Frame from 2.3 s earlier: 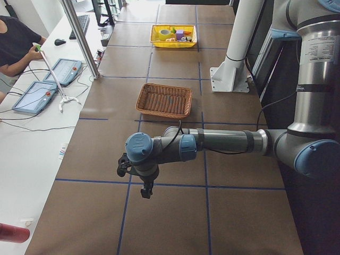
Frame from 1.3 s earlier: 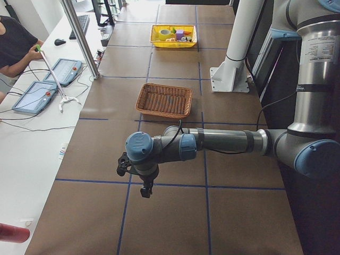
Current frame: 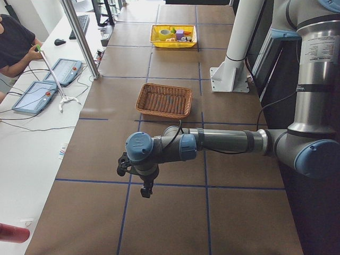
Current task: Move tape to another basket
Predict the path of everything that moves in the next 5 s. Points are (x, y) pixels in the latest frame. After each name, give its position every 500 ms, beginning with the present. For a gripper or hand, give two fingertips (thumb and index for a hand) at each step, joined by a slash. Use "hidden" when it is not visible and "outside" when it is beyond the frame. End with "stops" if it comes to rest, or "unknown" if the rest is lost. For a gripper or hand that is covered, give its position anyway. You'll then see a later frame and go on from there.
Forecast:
yellow tape roll: (165, 35) (165, 35) (165, 35) (165, 35) (165, 35) (165, 35) (165, 34) (165, 32) (165, 31) (162, 29) (160, 27)
robot's left gripper: (151, 193)/(156, 172) (151, 193)/(156, 173) (151, 193)/(156, 172) (151, 192)/(156, 172) (150, 192)/(156, 172) (150, 192)/(156, 172) (150, 192)/(156, 172) (150, 190)/(156, 170) (150, 189)/(155, 169) (148, 183)/(154, 163) (143, 167)/(149, 148)
robot's right gripper: (165, 3)/outside (164, 12)/(164, 9) (163, 22)/(164, 18) (163, 31)/(164, 27) (164, 34)/(165, 29) (166, 36)/(166, 31) (166, 36)/(166, 31) (166, 35)/(166, 34) (165, 32)/(165, 31) (161, 26)/(161, 25) (158, 27)/(158, 27)

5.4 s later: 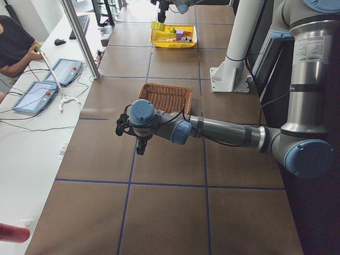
yellow tape roll: (158, 26) (166, 28) (175, 30) (183, 33) (186, 33) (188, 33) (190, 34) (192, 35) stops
robot's left gripper: (143, 149)/(148, 131) (155, 126)/(156, 110) (164, 100)/(161, 85) (169, 79)/(165, 64) (178, 63)/(171, 48) (181, 48)/(173, 35) (186, 40)/(178, 28) (190, 39)/(182, 27) (191, 37)/(183, 25) stops
robot's right gripper: (160, 30)/(161, 30) (167, 35)/(168, 36) (174, 37)/(174, 38) (184, 39)/(184, 40) (189, 38)/(189, 40) (189, 39)/(190, 41) (191, 41)/(192, 43) (193, 42)/(193, 44) stops

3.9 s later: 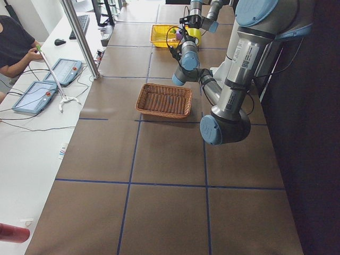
yellow tape roll: (193, 36) (193, 36) (193, 37) (193, 37) (192, 38) (191, 39) hidden hidden hidden (167, 89) (168, 95)
robot's left gripper: (191, 37)/(183, 25) (192, 37)/(184, 25) (192, 35)/(185, 26) (190, 32)/(188, 29) (190, 31)/(188, 29) (188, 33)/(186, 31) (180, 42)/(178, 39) (175, 52)/(174, 49) (170, 66)/(170, 63) (167, 82)/(167, 79) (169, 91)/(169, 89)
robot's right gripper: (193, 43)/(194, 45) (194, 44)/(194, 46) (193, 44)/(194, 46) (193, 43)/(194, 47) (192, 38)/(195, 47) (191, 38)/(194, 47) (185, 36)/(188, 44) (169, 31)/(172, 36) (161, 34)/(163, 33) (160, 30)/(159, 25) (162, 20)/(159, 15)

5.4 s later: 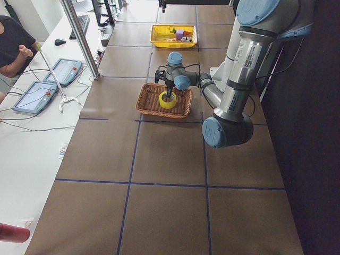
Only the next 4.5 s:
person's hand: (25, 47)/(31, 52) (16, 40)/(19, 41) (7, 34)/(7, 31) (3, 31)/(0, 26) (5, 33)/(1, 28) (6, 33)/(1, 27) (7, 32)/(2, 25) (7, 32)/(1, 25) (7, 32)/(1, 25) (9, 33)/(5, 29)
robot's left gripper: (169, 97)/(169, 95) (167, 99)/(168, 93) (163, 97)/(165, 88) (153, 104)/(157, 93) (146, 136)/(151, 122) (144, 174)/(149, 156) (148, 188)/(152, 168) (150, 191)/(154, 171) stops
robot's right gripper: (164, 14)/(161, 9) (167, 10)/(164, 6) (169, 8)/(167, 5) (171, 5)/(169, 1) stops

